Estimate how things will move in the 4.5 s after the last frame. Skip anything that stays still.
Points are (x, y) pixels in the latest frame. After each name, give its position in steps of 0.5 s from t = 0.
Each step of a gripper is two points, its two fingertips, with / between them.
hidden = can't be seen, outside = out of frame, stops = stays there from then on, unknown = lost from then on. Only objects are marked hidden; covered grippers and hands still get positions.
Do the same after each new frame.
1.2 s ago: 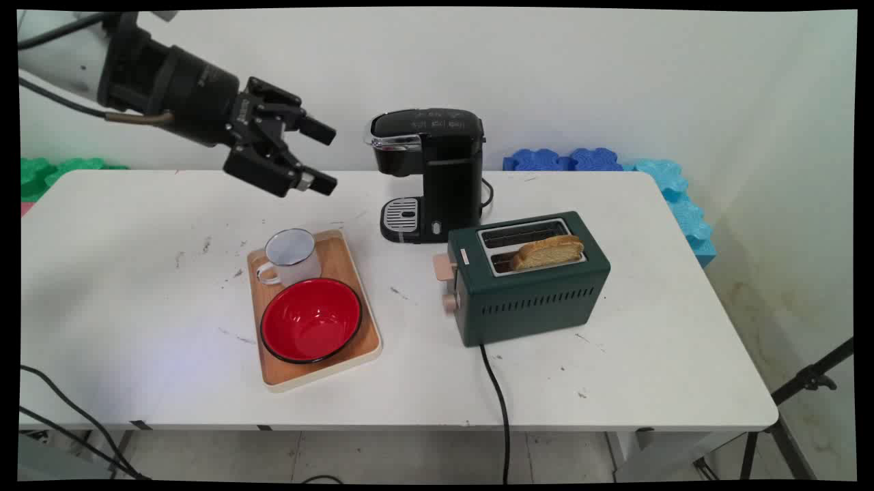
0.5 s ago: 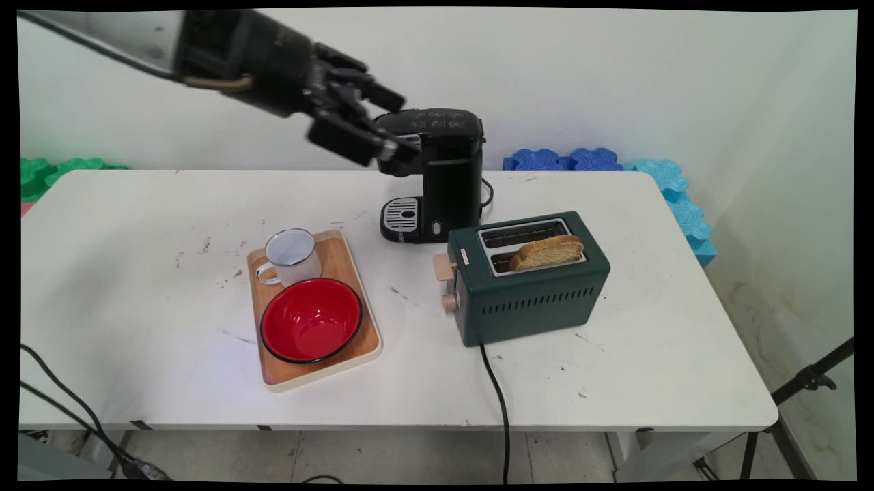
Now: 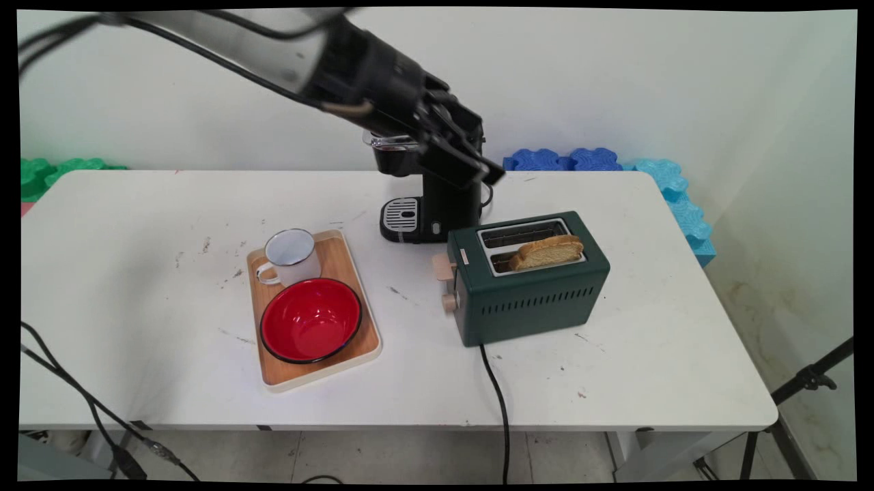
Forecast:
pink toaster lever: (444, 267) (444, 267) (444, 267) (444, 267) (444, 267) (444, 267) (444, 269) (444, 273) (444, 281) (444, 288)
black robot gripper: (500, 176)/(479, 130) (519, 218)/(497, 167) (527, 239)/(509, 187) (522, 253)/(508, 205) (491, 254)/(484, 222) (460, 254)/(460, 239) (442, 259)/(446, 254) (442, 269)/(448, 264) (442, 277)/(447, 272) (442, 284)/(447, 278)

